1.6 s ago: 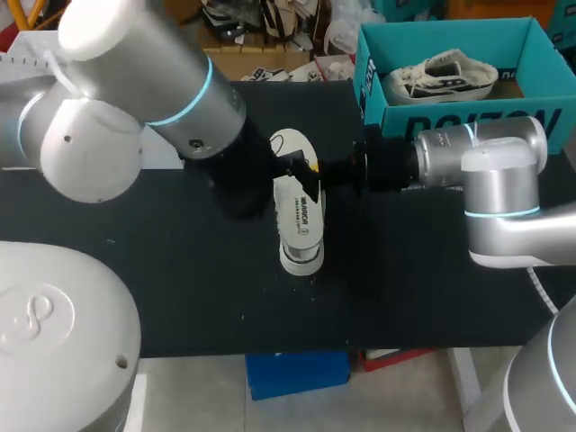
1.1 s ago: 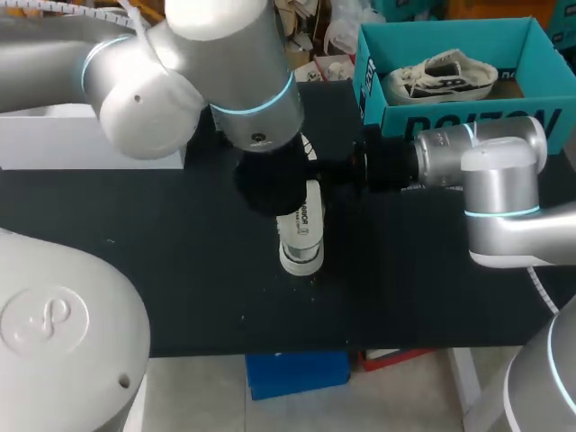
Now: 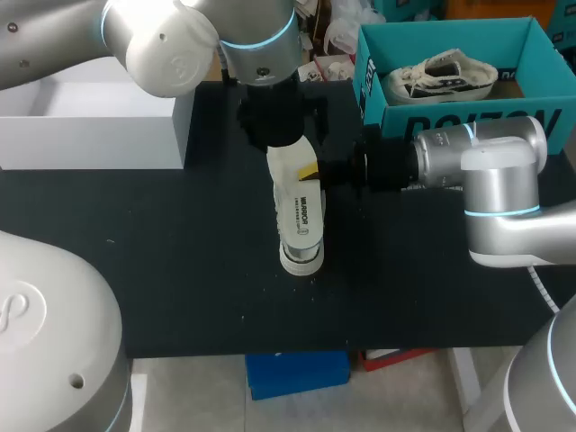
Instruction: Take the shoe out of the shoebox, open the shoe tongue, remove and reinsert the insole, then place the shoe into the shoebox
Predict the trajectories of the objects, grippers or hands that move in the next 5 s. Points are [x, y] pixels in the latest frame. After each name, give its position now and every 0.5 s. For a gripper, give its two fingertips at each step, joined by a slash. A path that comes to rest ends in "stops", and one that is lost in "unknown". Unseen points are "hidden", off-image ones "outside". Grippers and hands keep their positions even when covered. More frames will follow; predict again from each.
robot's left gripper: [320, 143]/[272, 150] [313, 125]/[267, 132] [323, 121]/[277, 128] [321, 154]/[272, 163] [321, 191]/[270, 201] [322, 206]/[271, 221] [287, 210]/[243, 230] [267, 211]/[236, 238] [254, 188]/[245, 220] [268, 190]/[271, 208] [285, 188]/[286, 200]

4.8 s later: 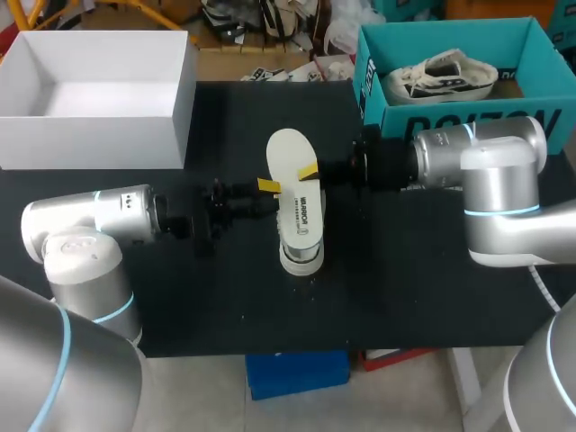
white Warrior insole: [295, 188] [296, 188] [296, 188] [288, 196] [262, 220] [254, 233] [256, 248] [259, 259] [264, 258] [269, 259] [274, 260]
robot's left gripper: [279, 191]/[280, 204] [291, 190]/[291, 200] [298, 191]/[298, 193] [292, 198]/[292, 200] [265, 230]/[265, 232] [255, 235]/[254, 238] [257, 257]/[255, 258] [261, 264]/[259, 265] [267, 262]/[264, 264] [270, 264]/[267, 265] [275, 265]/[272, 266]
robot's right gripper: [296, 177]/[297, 179] [296, 177]/[297, 179] [297, 177]/[297, 178] [309, 162]/[312, 181] [347, 166]/[357, 199] [359, 169]/[373, 203] [370, 184]/[388, 219] [377, 212]/[403, 235] [378, 208]/[410, 222] [373, 228]/[414, 222] [378, 242]/[424, 235]

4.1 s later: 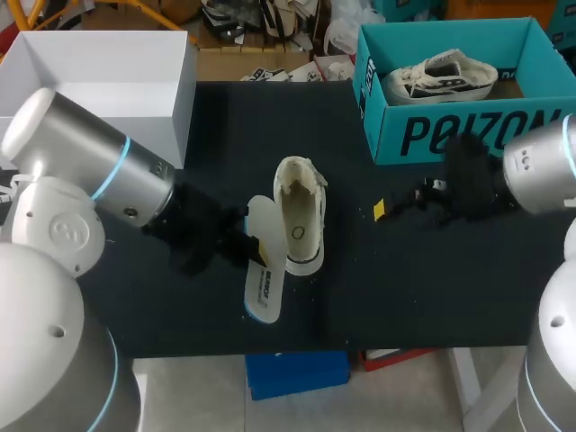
white Warrior insole: [265, 258] [270, 259] [275, 261] [279, 262] [283, 264] [282, 272] [286, 257] [292, 243] [298, 230] stops
robot's left gripper: [267, 263]/[265, 265] [271, 263]/[269, 265] [276, 265]/[274, 266] [285, 267]/[283, 269] [285, 269]/[283, 271] [281, 283]/[279, 284] [286, 261]/[283, 263] [293, 246]/[291, 247] [300, 232]/[298, 234] [307, 222]/[298, 231] [303, 233]/[286, 247]
robot's right gripper: [377, 213]/[411, 223] [373, 230]/[414, 221] [382, 245]/[428, 239] [391, 248]/[440, 242] stops

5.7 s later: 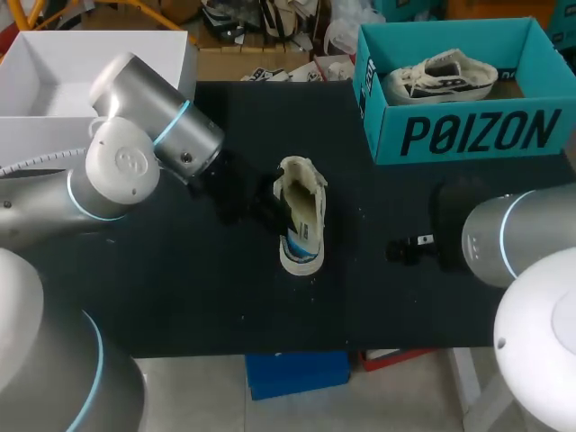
robot's left gripper: [298, 233]/[296, 234] [300, 223]/[298, 225] [305, 227]/[302, 230] [302, 230]/[300, 231] [305, 223]/[303, 225] [315, 236]/[306, 242] [310, 223]/[287, 237] [302, 241]/[302, 241] [303, 246]/[303, 246] [314, 238]/[314, 238] [286, 191]/[286, 191]

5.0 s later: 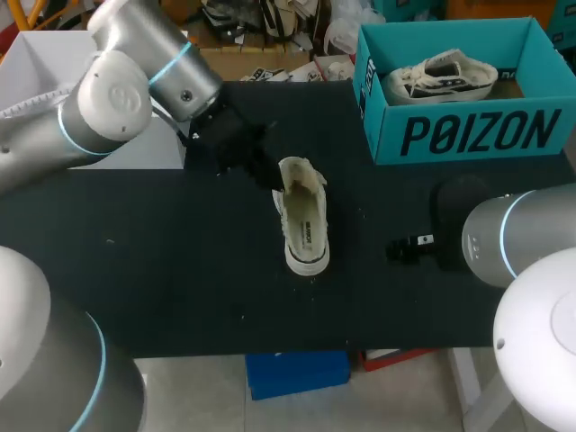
white canvas sneaker: [302, 216] [302, 216] [302, 216] [302, 216] [302, 216] [302, 216] [302, 216] [302, 216] [303, 215] [298, 191] [287, 177]
white Warrior insole: [303, 219] [303, 219] [303, 219] [303, 219] [303, 219] [303, 219] [303, 219] [303, 219] [304, 218] [301, 195] [291, 181]
robot's left gripper: [286, 191]/[286, 191] [264, 155]/[264, 155] [285, 157]/[285, 157] [305, 182]/[305, 182] [293, 189]/[293, 189] [281, 177]/[264, 186] [285, 194]/[267, 200] [284, 213]/[268, 217] [287, 219]/[285, 220] [285, 190]/[283, 191] [271, 177]/[269, 177]

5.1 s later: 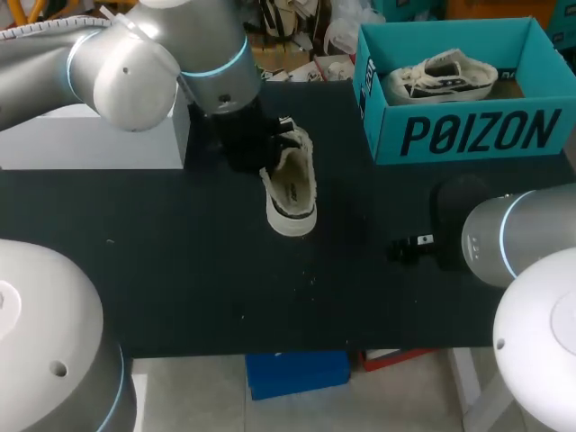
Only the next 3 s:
white canvas sneaker: [285, 175] [265, 103] [193, 72] [112, 67] [101, 79] [90, 91] [81, 101]
white Warrior insole: [289, 179] [268, 104] [217, 76] hidden hidden hidden hidden
robot's left gripper: [271, 176]/[269, 177] [255, 113]/[254, 114] [191, 83]/[190, 84] [108, 74]/[108, 76] [86, 85]/[86, 86] [81, 97]/[81, 99] [85, 118]/[85, 119]

